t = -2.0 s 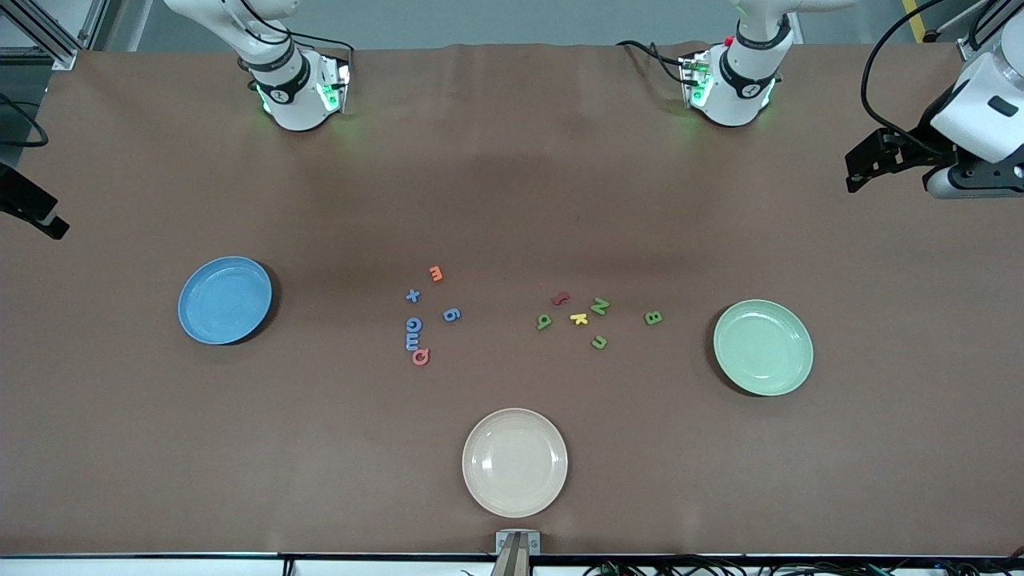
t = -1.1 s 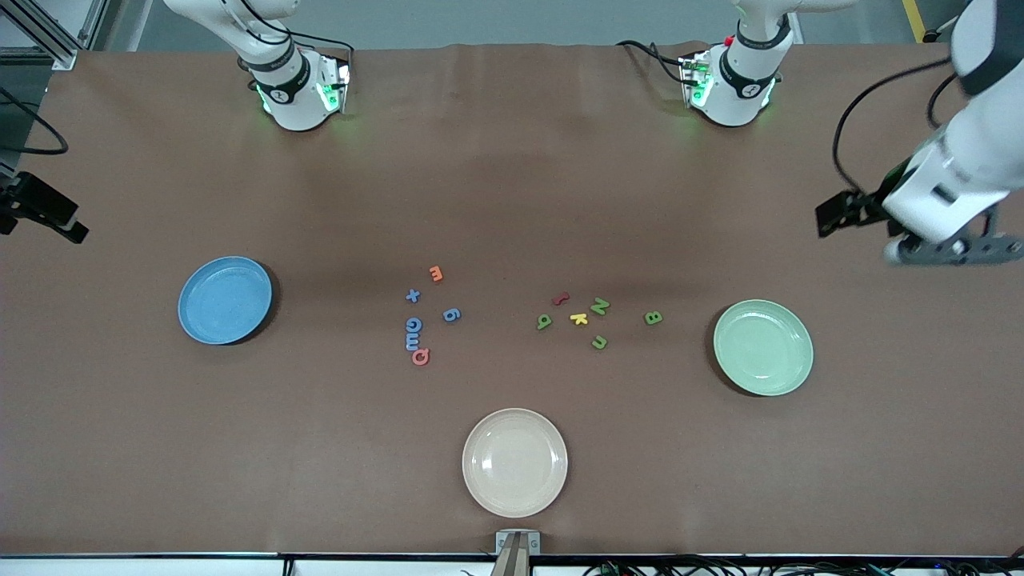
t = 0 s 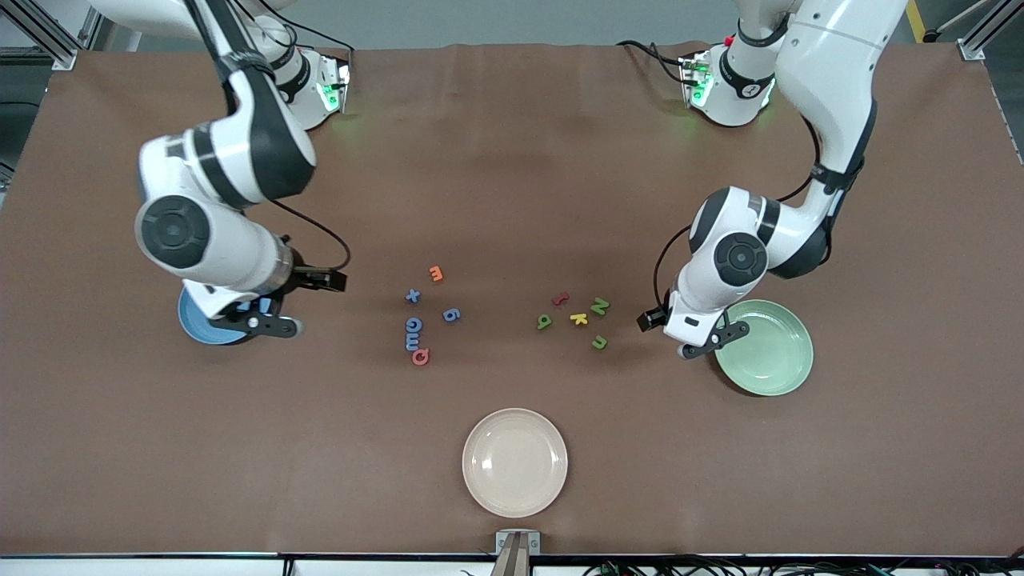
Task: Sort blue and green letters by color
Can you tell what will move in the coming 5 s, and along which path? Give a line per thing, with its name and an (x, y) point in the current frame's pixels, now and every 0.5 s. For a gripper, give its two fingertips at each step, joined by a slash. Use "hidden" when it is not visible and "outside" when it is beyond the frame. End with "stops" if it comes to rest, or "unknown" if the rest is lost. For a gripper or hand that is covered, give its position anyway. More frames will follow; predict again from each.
blue letter x: (413, 296) (413, 296) (413, 296) hidden hidden hidden (413, 296) (398, 292) (294, 286) (221, 286) (206, 289)
robot's left gripper: (650, 325)/(684, 310) (643, 327)/(671, 313) (645, 324)/(658, 317) (687, 331)/(701, 323) (753, 340)/(766, 333) (740, 351)/(773, 331) (656, 359)/(681, 333) (601, 370)/(615, 345) (596, 359)/(609, 337) (598, 352)/(605, 337) (654, 362)/(660, 351)
robot's right gripper: (285, 278)/(335, 285) (345, 284)/(388, 296) (372, 292)/(409, 305) (390, 289)/(419, 299) (398, 286)/(423, 294) (401, 288)/(423, 295) (406, 292)/(417, 295) (393, 292)/(403, 294) (289, 289)/(300, 289) (211, 291)/(221, 290) (201, 293)/(211, 291)

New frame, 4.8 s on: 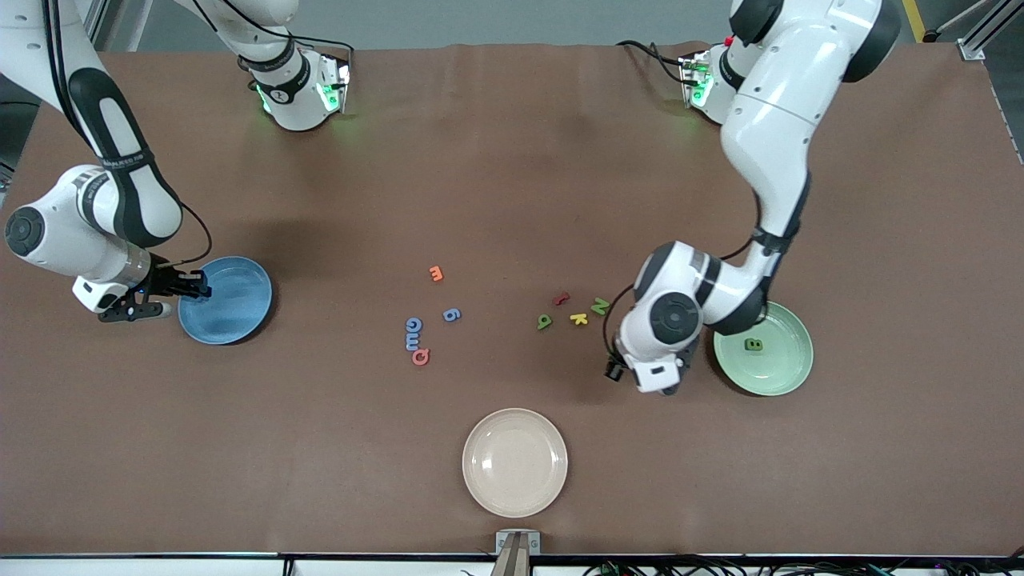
green letter u: hidden (710, 354) (724, 345) (738, 336) (743, 333) (744, 333) (744, 333) (744, 333) (744, 333) hidden (744, 333)
robot's left gripper: (617, 359)/(622, 349) (704, 359)/(711, 349) (752, 346)/(760, 338) (744, 354)/(770, 328) (669, 345)/(699, 314) (609, 335)/(627, 302) (601, 321)/(614, 292) (596, 316)/(607, 293) (604, 318)/(610, 305) (673, 333)/(681, 320) (743, 343)/(753, 332)
robot's right gripper: (198, 294)/(208, 293) (201, 293)/(215, 291) (196, 289)/(231, 285) (262, 290)/(300, 290) (326, 306)/(365, 306) (361, 322)/(399, 323) (389, 323)/(426, 325) (391, 325)/(428, 327) (394, 326)/(426, 328) (402, 327)/(419, 329) (394, 330)/(408, 331)

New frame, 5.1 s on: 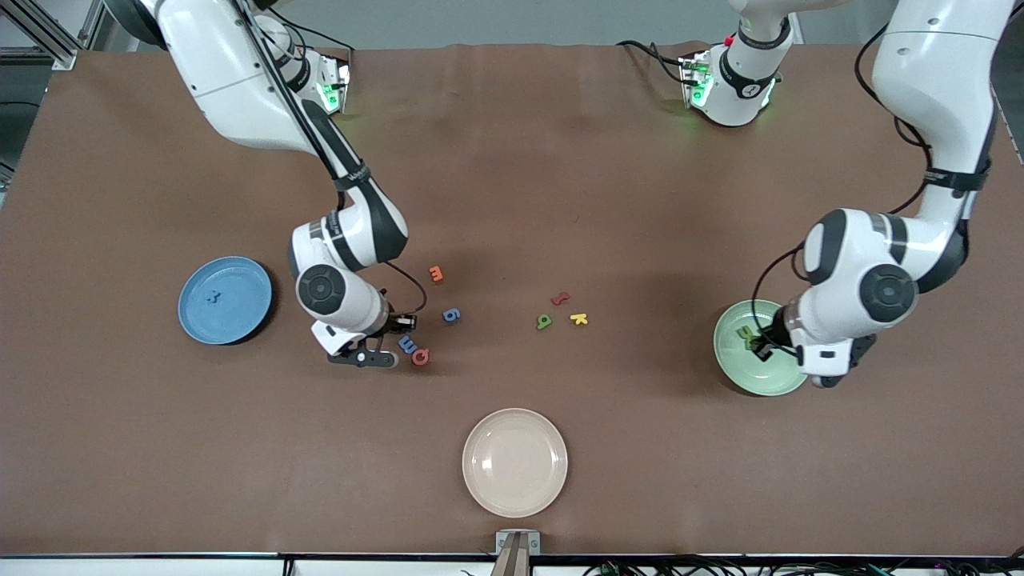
blue letter G: hidden hidden (200, 294) (209, 289) (223, 280) (229, 280) hidden hidden hidden (230, 280) (230, 280)
robot's left gripper: (758, 344)/(768, 333) (782, 342)/(793, 332) (781, 343)/(792, 334) (777, 350)/(789, 342) (772, 358)/(802, 340) (703, 343)/(740, 320) (597, 331)/(629, 307) (549, 345)/(572, 324) (535, 341)/(554, 323) (536, 333)/(555, 316) (539, 331)/(555, 317)
robot's right gripper: (386, 327)/(401, 328) (300, 308)/(316, 306) (200, 306)/(215, 302) (206, 297)/(219, 294) (220, 285)/(233, 282) (215, 284)/(238, 278) (205, 284)/(244, 278) (249, 300)/(292, 294) (308, 327)/(349, 308) (348, 341)/(384, 316) (378, 347)/(412, 321)

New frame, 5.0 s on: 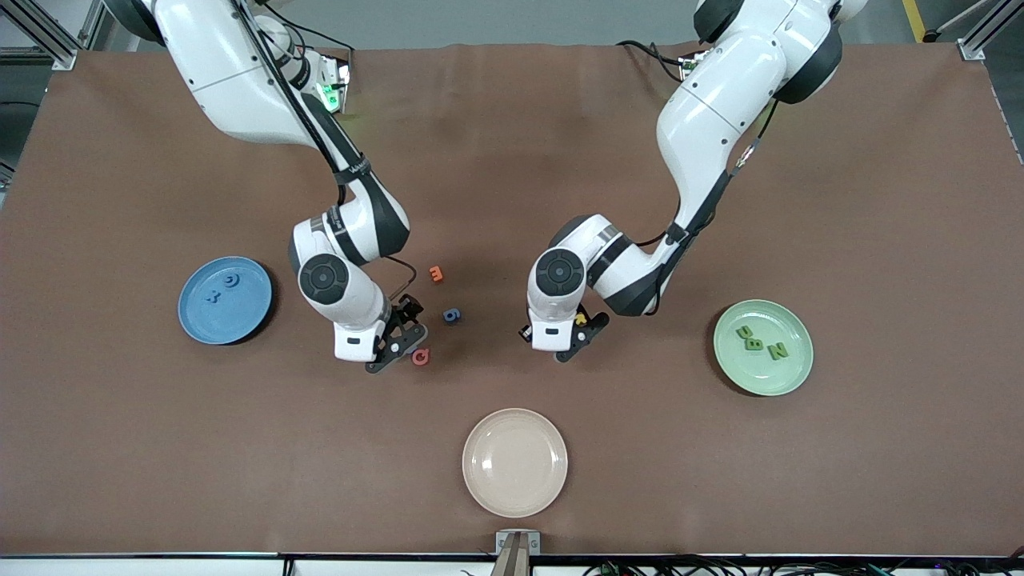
robot's left gripper: (539, 331)/(555, 317) (559, 344)/(570, 333) (645, 353)/(659, 342) (738, 342)/(752, 333) (753, 336)/(767, 329) (751, 334)/(765, 327) (758, 346)/(772, 339) (758, 353)/(780, 343) (767, 365)/(808, 348) (855, 340)/(914, 329) (886, 285)/(949, 269)
robot's right gripper: (379, 348)/(413, 321) (384, 355)/(416, 331) (392, 355)/(417, 335) (399, 352)/(412, 341) (391, 350)/(401, 343) (297, 330)/(307, 321) (217, 311)/(227, 303) (228, 309)/(237, 302) (217, 317)/(243, 297) (214, 299)/(250, 282) (308, 287)/(346, 287)

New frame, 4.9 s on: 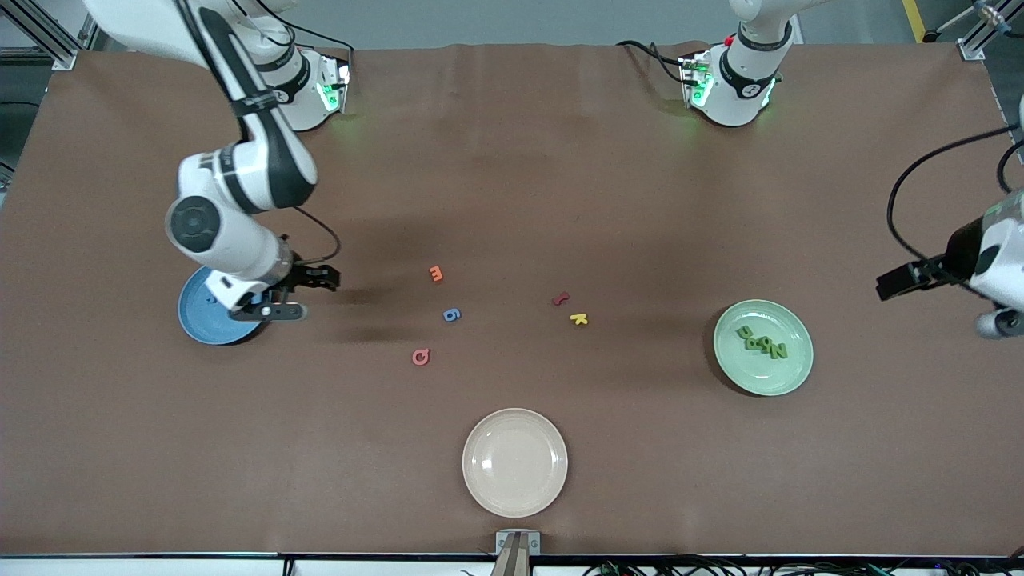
robot's left gripper: (883, 293)/(946, 278) (884, 239)/(950, 222) (880, 217)/(944, 202) (875, 219)/(939, 204) (880, 223)/(944, 210) (894, 225)/(959, 212) (891, 219)/(957, 207) (877, 220)/(943, 209) (875, 221)/(941, 211) (865, 221)/(931, 212) (856, 220)/(922, 212)
robot's right gripper: (296, 288)/(335, 287) (387, 301)/(425, 300) (434, 321)/(471, 314) (432, 324)/(467, 316) (435, 323)/(466, 316) (438, 322)/(465, 316) (438, 321)/(462, 315) (440, 318)/(455, 315) (417, 301)/(434, 298) (312, 290)/(331, 283) (224, 307)/(242, 300)

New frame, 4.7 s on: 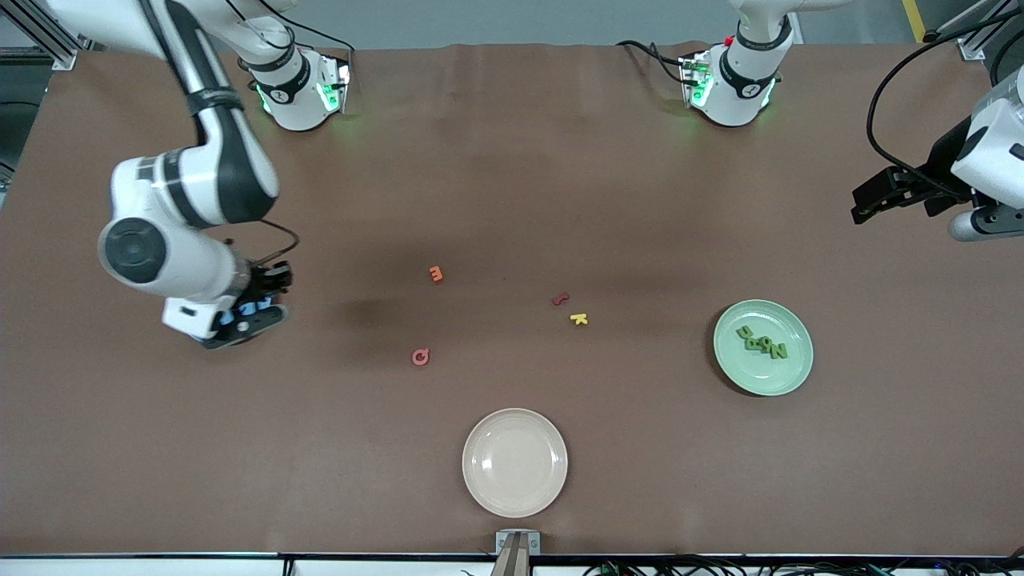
robot's right gripper: (263, 296)/(281, 289) (211, 313)/(229, 306) (217, 314)/(233, 308) (235, 304)/(250, 298) (241, 297)/(256, 291) (217, 299)/(251, 285) (162, 269)/(205, 262) (72, 226)/(130, 225) (15, 217)/(82, 226) (2, 218)/(70, 227) outside/(68, 227)

